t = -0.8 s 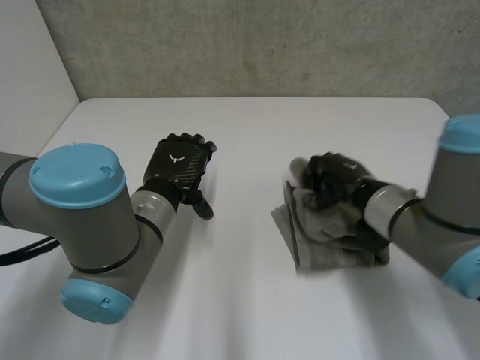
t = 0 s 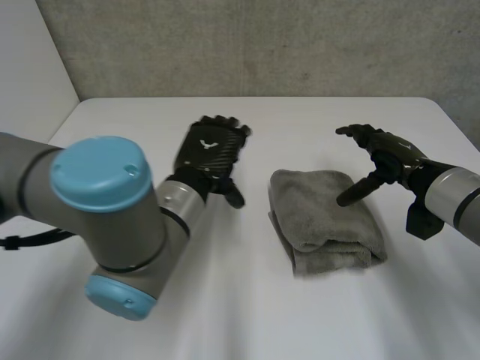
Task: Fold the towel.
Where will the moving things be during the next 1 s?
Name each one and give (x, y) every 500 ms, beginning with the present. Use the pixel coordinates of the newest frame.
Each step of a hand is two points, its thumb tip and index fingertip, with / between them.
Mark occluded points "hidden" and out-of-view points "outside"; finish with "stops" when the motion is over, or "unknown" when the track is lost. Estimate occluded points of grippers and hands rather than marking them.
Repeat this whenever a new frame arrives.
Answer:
left robot hand: (239, 205)/(248, 132) (276, 243)/(286, 178) (284, 262)/(295, 199)
right robot hand: (340, 202)/(337, 131) (355, 235)/(338, 174) (362, 248)/(340, 189)

